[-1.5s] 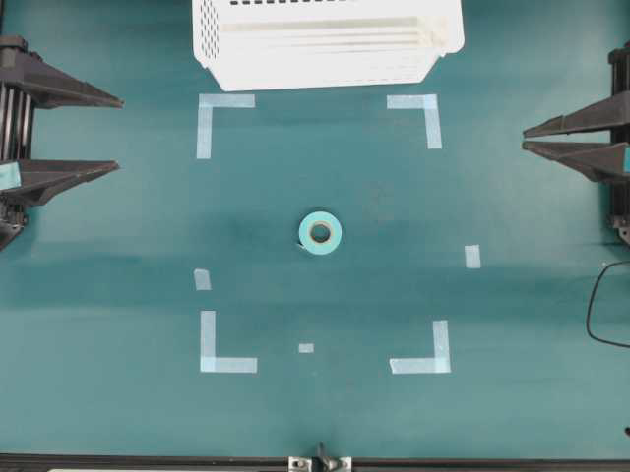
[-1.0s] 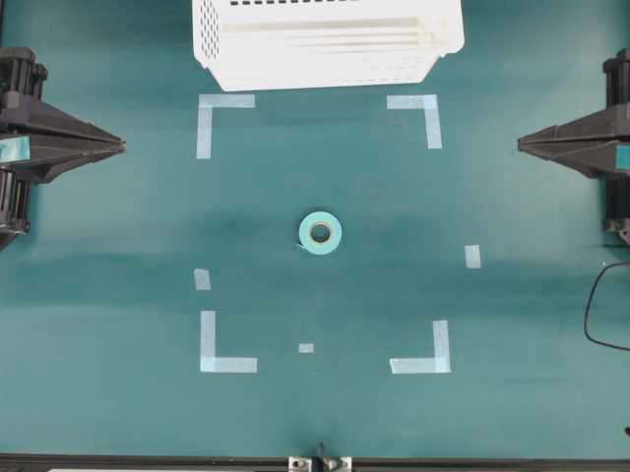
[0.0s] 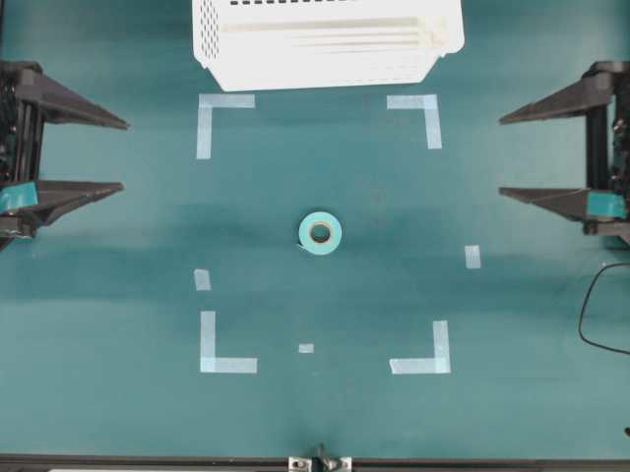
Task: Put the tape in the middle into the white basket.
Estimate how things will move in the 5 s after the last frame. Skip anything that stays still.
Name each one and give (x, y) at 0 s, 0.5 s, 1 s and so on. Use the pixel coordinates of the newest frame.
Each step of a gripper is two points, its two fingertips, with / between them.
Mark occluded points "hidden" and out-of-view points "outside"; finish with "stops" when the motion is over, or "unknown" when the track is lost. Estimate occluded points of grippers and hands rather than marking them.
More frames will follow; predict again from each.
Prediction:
robot's left gripper: (127, 122)/(122, 181) (131, 133)/(126, 189) (126, 143)/(121, 196) (100, 154)/(95, 197) (94, 159)/(89, 201) (92, 159)/(88, 200) (87, 157)/(82, 199) stops
robot's right gripper: (512, 197)/(508, 116) (478, 202)/(475, 124) (442, 206)/(441, 132) (400, 212)/(400, 142) (374, 221)/(375, 154) (363, 231)/(365, 167) (352, 239)/(353, 174) (342, 250)/(342, 187) (334, 252)/(337, 191) (327, 255)/(332, 196) (321, 260)/(327, 202)

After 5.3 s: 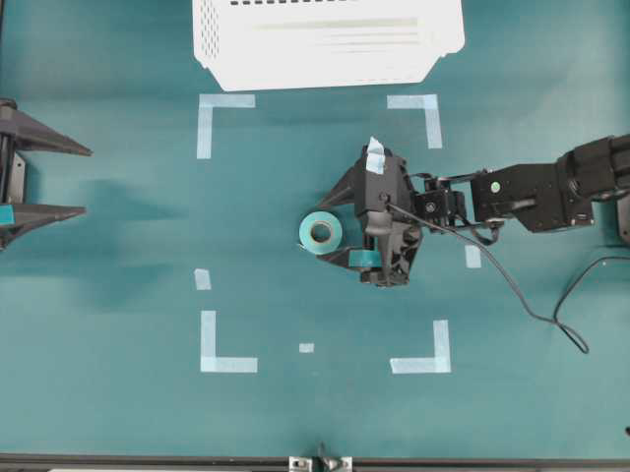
teal tape roll: (320, 233) (320, 233) (320, 233) (320, 233) (321, 233) (323, 232) (323, 230) (325, 220) (329, 207) (332, 199) (332, 143)
robot's right gripper: (319, 260)/(325, 203) (317, 262)/(324, 205) (314, 262)/(322, 206) (312, 262)/(320, 207) (309, 262)/(317, 207) (313, 252)/(319, 215) (310, 250)/(316, 211) (311, 244)/(316, 203) (317, 226)/(323, 182) (319, 219)/(325, 175) (317, 157)/(330, 116)

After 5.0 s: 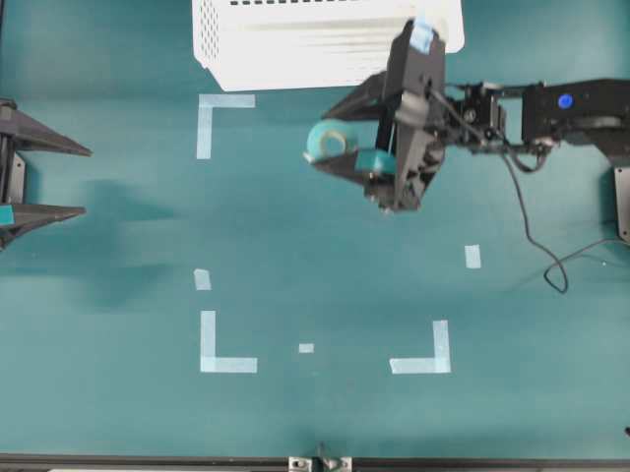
teal tape roll: (332, 144) (341, 78) hidden hidden hidden (372, 3) (371, 23) (370, 35) stops
robot's right gripper: (317, 157)/(330, 116) (324, 87)/(342, 49) (338, 30)/outside outside outside outside outside (336, 93)/(358, 31) (340, 163)/(351, 97) (364, 165)/(373, 94) (424, 168)/(430, 96)

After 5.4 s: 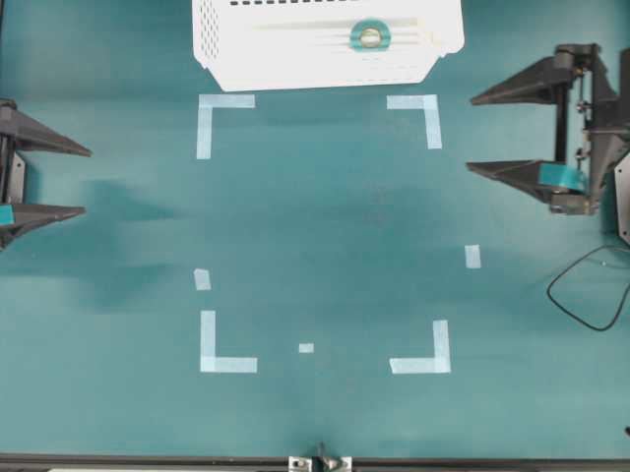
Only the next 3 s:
robot's right gripper: (476, 171)/(481, 99) (522, 176)/(526, 106) (543, 187)/(545, 119) (547, 192)/(549, 126) (547, 198)/(549, 134) (548, 203)/(550, 137) (552, 208)/(552, 142)

